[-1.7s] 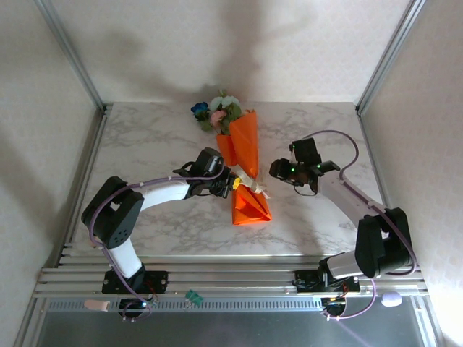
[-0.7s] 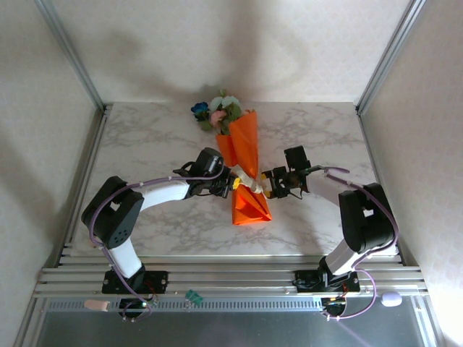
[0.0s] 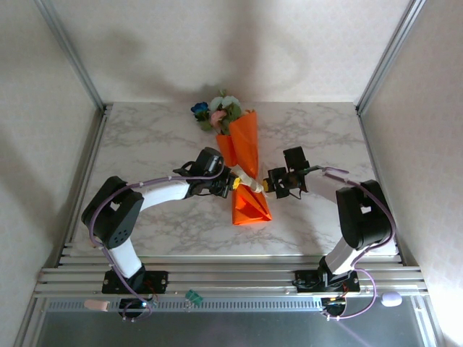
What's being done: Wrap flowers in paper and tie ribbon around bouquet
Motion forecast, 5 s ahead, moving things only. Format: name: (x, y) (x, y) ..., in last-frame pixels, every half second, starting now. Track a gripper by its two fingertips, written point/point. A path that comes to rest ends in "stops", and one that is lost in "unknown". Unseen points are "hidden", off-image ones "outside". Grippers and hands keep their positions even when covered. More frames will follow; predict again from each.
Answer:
robot's left gripper: (238, 182)/(238, 182) (233, 177)/(233, 177) (228, 178)/(228, 178) (220, 179)/(220, 179) (212, 179)/(212, 179) (205, 181)/(205, 181) (200, 183)/(200, 183) (194, 180)/(194, 180) (187, 180)/(187, 180) (184, 180)/(184, 180) (181, 179)/(181, 179)
robot's right gripper: (263, 186)/(263, 187) (271, 175)/(271, 176) (273, 175)/(273, 176) (276, 174)/(276, 174) (279, 171)/(279, 171) (284, 170)/(284, 170) (288, 170)/(288, 170) (292, 171)/(292, 171) (296, 171)/(296, 172) (299, 172)/(299, 172) (302, 173)/(302, 173)

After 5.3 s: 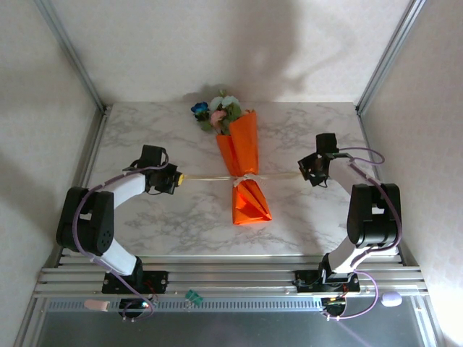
robot's left gripper: (180, 179)/(180, 179) (179, 179)/(179, 179) (179, 180)/(179, 180) (179, 180)/(179, 180) (178, 180)/(178, 180) (177, 185)/(179, 176) (212, 160)/(220, 153) (195, 155)/(216, 140) (108, 183)/(133, 166) (107, 182)/(129, 167) (110, 172)/(133, 161)
robot's right gripper: (303, 173)/(303, 173) (304, 174)/(305, 174) (305, 175)/(305, 175) (305, 175)/(305, 175) (305, 175)/(305, 175) (306, 174)/(308, 177) (308, 164)/(315, 174) (300, 154)/(320, 171) (327, 184)/(354, 193) (312, 182)/(337, 187) (304, 171)/(328, 174)

